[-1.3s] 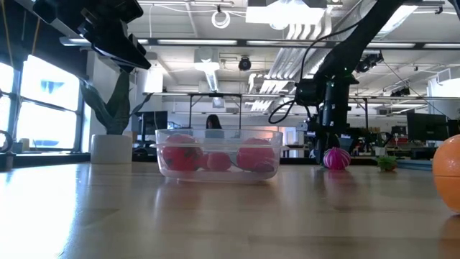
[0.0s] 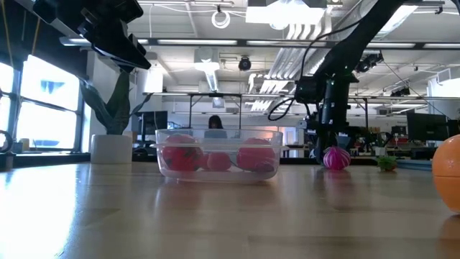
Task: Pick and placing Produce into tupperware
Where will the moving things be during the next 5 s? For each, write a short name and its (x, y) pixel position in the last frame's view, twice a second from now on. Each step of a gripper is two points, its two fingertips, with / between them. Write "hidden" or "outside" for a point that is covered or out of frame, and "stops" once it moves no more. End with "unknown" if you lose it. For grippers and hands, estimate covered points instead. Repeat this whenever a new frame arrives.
green lime: (325, 156) (306, 129) (288, 103) (270, 76) (247, 91) (242, 131) (242, 137) (236, 159) stops
robot's right gripper: (318, 161)/(336, 162) (307, 139)/(324, 144) (280, 105)/(292, 119) (256, 66)/(263, 89) (231, 89)/(239, 105) (227, 132)/(235, 141) (228, 134)/(236, 142) (229, 127)/(237, 135) (303, 89)/(325, 91) (316, 119)/(339, 115) (312, 131)/(335, 127)

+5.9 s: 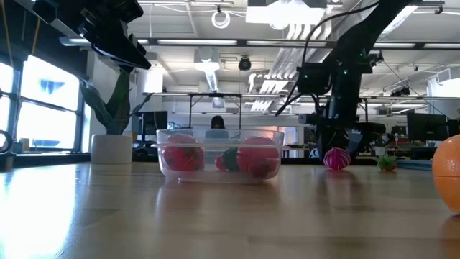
purple striped onion: (336, 159) (338, 159) (340, 159) (341, 159) (342, 159) (343, 159) (343, 159) (317, 113) (291, 67) (259, 72) (224, 112)
robot's right gripper: (320, 160)/(346, 164) (322, 162)/(348, 165) (325, 163)/(351, 165) (328, 163)/(351, 165) (329, 164)/(351, 165) (330, 164)/(352, 165) (331, 164)/(351, 165) (323, 154)/(342, 156) (289, 74)/(301, 90) (240, 49)/(247, 69) (204, 112)/(212, 119)

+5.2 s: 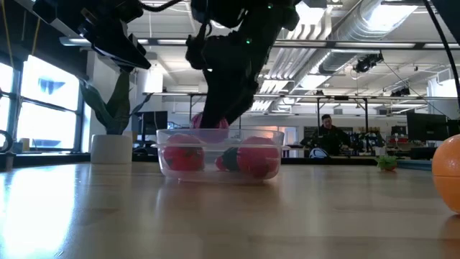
purple striped onion: (210, 127) (209, 131) (208, 132) (207, 134) (209, 153) stops
robot's right gripper: (205, 132)/(213, 136) (208, 142)/(214, 143) (204, 141)/(212, 141) (202, 141)/(209, 142) (201, 140)/(209, 142) (204, 123)/(217, 129) (295, 79)/(319, 78) (330, 93)/(357, 88) (360, 131)/(393, 132) (363, 150)/(399, 156) (363, 163)/(400, 167)

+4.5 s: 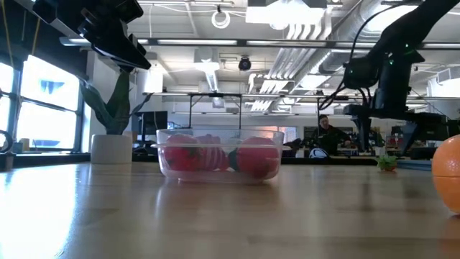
robot's right gripper: (363, 150)/(399, 156) (363, 163)/(400, 167) (364, 168)/(400, 171) (373, 169)/(405, 170) (373, 168)/(403, 169) (375, 171)/(400, 171) (374, 172)/(395, 172) (373, 171)/(391, 171) stops

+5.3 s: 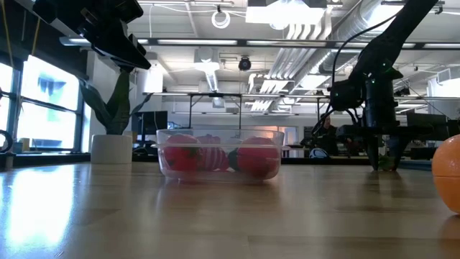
strawberry with green leaves: (385, 163) (385, 163) (362, 133) (284, 52) (244, 83) (239, 126) (237, 134) (235, 139) stops
robot's right gripper: (375, 170)/(390, 171) (375, 170)/(389, 171) (350, 137)/(362, 140) (272, 51)/(276, 62) (232, 83)/(236, 91) (227, 128)/(230, 132) (226, 140)/(229, 142) (224, 139)/(228, 142) (227, 100)/(234, 107) (300, 67)/(317, 80) (387, 54)/(404, 80)

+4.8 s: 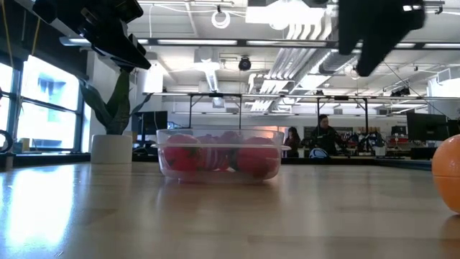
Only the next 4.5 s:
toy orange: (451, 174) (451, 174) (451, 174) (454, 174) (456, 174) (456, 174) (456, 173) (456, 173) (455, 170) (438, 138)
robot's right gripper: (344, 61)/(363, 80) (439, 75)/(453, 108) outside outside outside outside outside outside outside outside

